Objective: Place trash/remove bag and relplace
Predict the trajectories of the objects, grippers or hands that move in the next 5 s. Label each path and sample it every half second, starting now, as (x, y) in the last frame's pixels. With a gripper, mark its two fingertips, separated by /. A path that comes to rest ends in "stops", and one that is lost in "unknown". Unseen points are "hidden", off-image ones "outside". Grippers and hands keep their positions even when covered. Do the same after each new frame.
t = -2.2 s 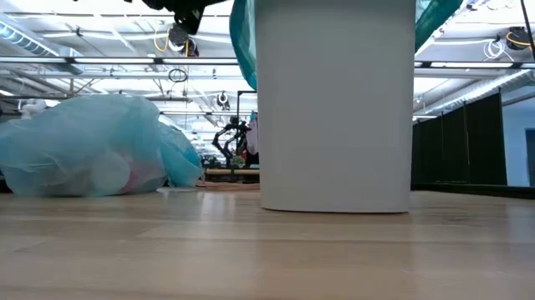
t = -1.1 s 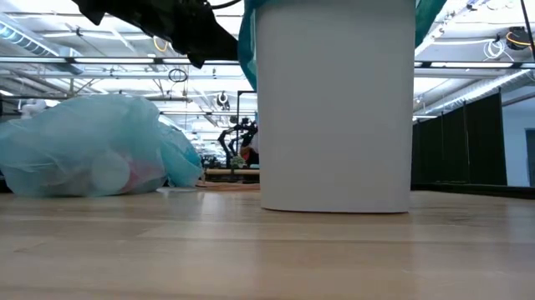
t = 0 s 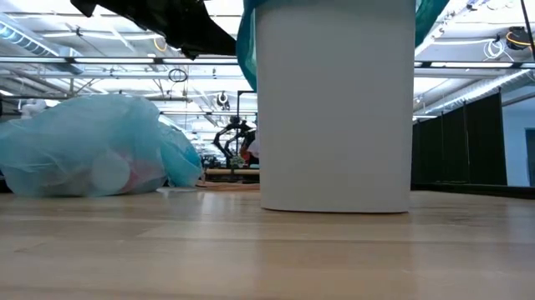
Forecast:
white trash bin: (335, 103) (335, 103) (335, 103) (342, 103) (345, 103) (346, 103) (347, 103) (338, 103) stops
teal bin liner: (336, 21) (337, 21) (337, 21) (345, 18) (348, 16) (347, 15) (347, 14) (337, 13) stops
robot's left gripper: (241, 51)/(241, 51) (240, 53)/(240, 53) (240, 54)/(240, 54) (240, 54)/(240, 54) (240, 54)/(240, 54) (242, 51)/(242, 51) (242, 50)/(242, 50) (240, 43)/(240, 43) (242, 39)/(242, 39) (239, 22)/(239, 22) outside
robot's right gripper: (327, 60)/(327, 60) (328, 33)/(328, 33) (348, 61)/(348, 61) (340, 57)/(340, 57) (337, 67)/(337, 67) (340, 88)/(340, 88) (316, 43)/(316, 43) (312, 86)/(312, 86) (325, 28)/(325, 28) outside outside

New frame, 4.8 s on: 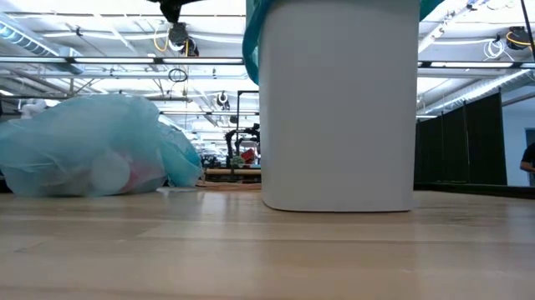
robot's left gripper: outside outside (225, 11)/(225, 11) (205, 46)/(205, 46) (171, 46)/(171, 46) (170, 91)/(170, 91) (143, 81)/(143, 81) (143, 87)/(143, 87) stops
robot's right gripper: outside outside outside outside (426, 17)/(426, 17) (411, 73)/(411, 73) (415, 73)/(415, 73) (418, 111)/(418, 111) stops

